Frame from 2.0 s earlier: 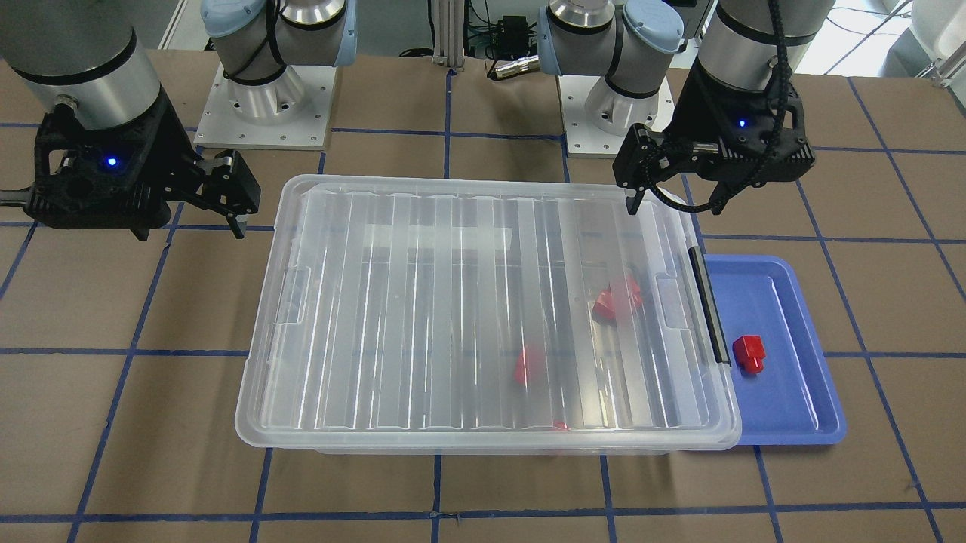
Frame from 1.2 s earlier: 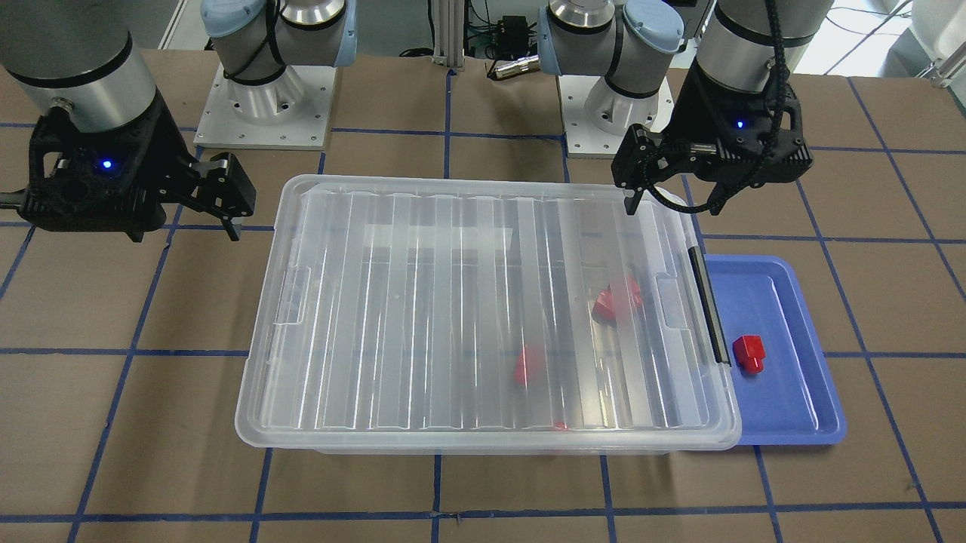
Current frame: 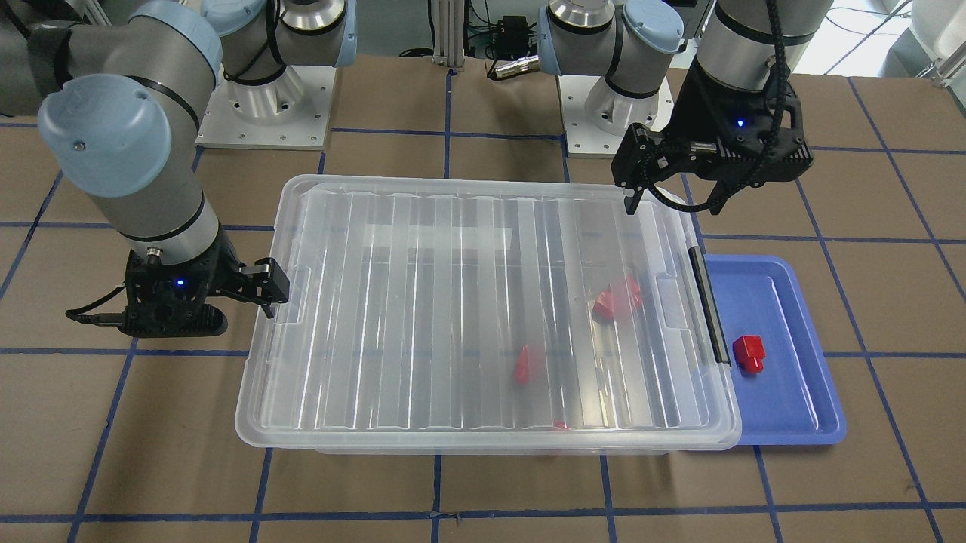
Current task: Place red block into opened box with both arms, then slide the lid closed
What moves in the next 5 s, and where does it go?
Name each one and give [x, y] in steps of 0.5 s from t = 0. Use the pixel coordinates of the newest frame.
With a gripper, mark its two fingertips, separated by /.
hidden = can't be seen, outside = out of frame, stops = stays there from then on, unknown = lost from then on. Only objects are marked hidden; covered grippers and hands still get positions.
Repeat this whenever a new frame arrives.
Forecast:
clear plastic lid: [486, 308] [480, 307] [474, 306] [442, 306] [396, 306] [350, 306] [334, 305] stops
robot's left gripper: [707, 210]/[631, 210] [707, 211]/[631, 210] [706, 210]/[631, 209] [706, 209]/[630, 208] [706, 216]/[630, 215] [707, 224]/[635, 225] [732, 236]/[661, 241] [776, 269]/[713, 266] [787, 311]/[732, 299] [790, 329]/[739, 318] [774, 342]/[726, 339]
robot's right gripper: [270, 309]/[197, 311] [278, 304]/[208, 308] [275, 298]/[206, 301] [237, 298]/[164, 297] [180, 301]/[106, 293] [137, 301]/[64, 288] [118, 297]/[46, 280] [126, 290]/[49, 276] [228, 225]/[147, 221] [266, 207]/[188, 203] [269, 201]/[192, 196]

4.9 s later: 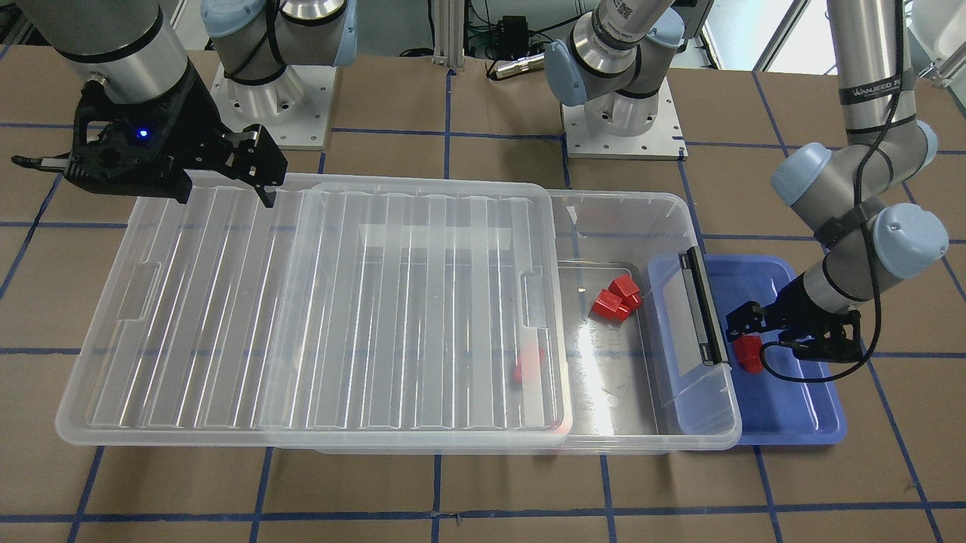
red block: [749, 353] [749, 353] [740, 342] [731, 329] [706, 325] [668, 331] [629, 336] [612, 339] stops
robot's left gripper: [777, 341]/[729, 337] [758, 349]/[723, 346] [773, 360]/[752, 358] [776, 334]/[752, 331] [678, 310]/[654, 308] [637, 322]/[615, 321] [625, 327]/[604, 325] [621, 335]/[600, 333] [638, 335]/[597, 332] [651, 306]/[604, 304] [686, 237]/[614, 233]
robot's right gripper: [270, 201]/[192, 197] [268, 200]/[191, 195] [269, 201]/[191, 196] [269, 201]/[191, 196] [269, 201]/[192, 197] [269, 201]/[191, 197] [269, 201]/[191, 197] [268, 201]/[191, 197] [269, 201]/[191, 197] [268, 202]/[190, 197] [245, 204]/[166, 198]

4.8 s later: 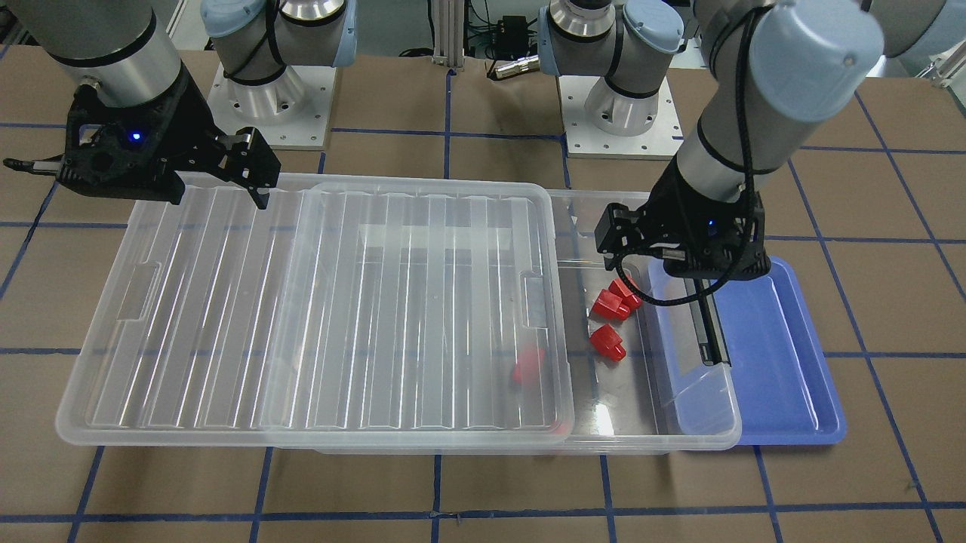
clear plastic lid: [331, 305] [331, 305] [331, 305] [332, 305] [348, 305] [363, 306] [402, 307] [448, 307] [473, 308] stops
robot's left gripper: [666, 270]/[609, 267] [708, 210]/[631, 206] [726, 182]/[649, 180] [707, 194]/[634, 193] [699, 196]/[629, 195] [699, 196]/[628, 194] [703, 203]/[631, 202] [705, 200]/[633, 199] [711, 204]/[638, 204] stops
robot's right gripper: [262, 202]/[184, 197] [162, 210]/[81, 197] [57, 226]/outside [90, 263]/[19, 258] [104, 272]/[36, 268] [139, 276]/[72, 271] [186, 283]/[119, 279] [232, 288]/[164, 287] [250, 291]/[182, 291] [232, 269]/[157, 269] [267, 217]/[184, 215]

